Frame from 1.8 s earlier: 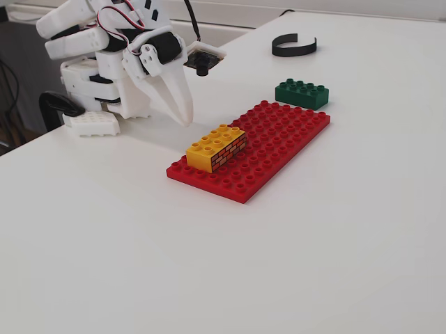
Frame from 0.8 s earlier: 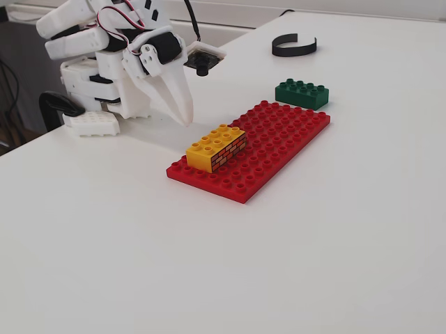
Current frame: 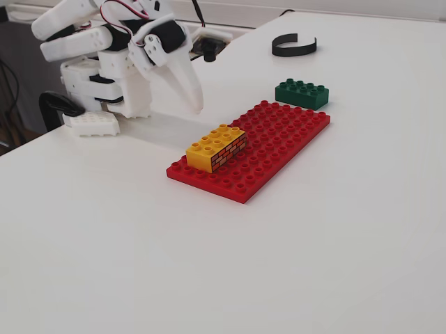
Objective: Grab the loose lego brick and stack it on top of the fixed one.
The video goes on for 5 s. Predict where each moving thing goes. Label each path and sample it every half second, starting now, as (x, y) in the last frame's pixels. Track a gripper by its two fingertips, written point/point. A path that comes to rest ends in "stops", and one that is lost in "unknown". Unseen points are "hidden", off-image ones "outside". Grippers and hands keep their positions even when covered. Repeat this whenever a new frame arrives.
green lego brick: (302, 95) (302, 95) (302, 95) (302, 95) (302, 95) (302, 95) (302, 95) (302, 95) (302, 91) (299, 57) (266, 37)
white robot gripper: (200, 111)/(197, 113) (215, 50)/(212, 52) outside (298, 19)/(300, 17) (305, 47)/(307, 45) (297, 68)/(307, 59) (294, 85)/(310, 72) (293, 100)/(311, 84) (294, 102)/(310, 86) (300, 68)/(296, 53) (280, 47)/(253, 33)

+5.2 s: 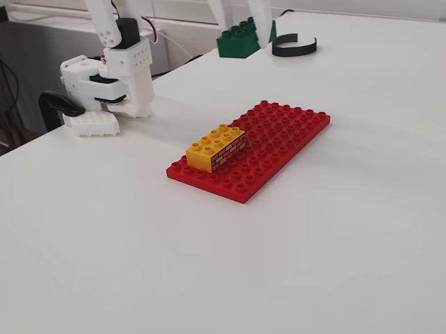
green lego brick: (246, 38) (195, 103) (205, 123) (218, 128) stops
white robot gripper: (264, 47)/(229, 33) (212, 114)/(178, 97) (222, 134)/(187, 117) (234, 140)/(200, 121) (235, 145)/(197, 124) (249, 130)/(194, 113) (254, 83)/(197, 85) outside (198, 79)/(196, 85) (187, 126)/(185, 128) (187, 126)/(184, 127)

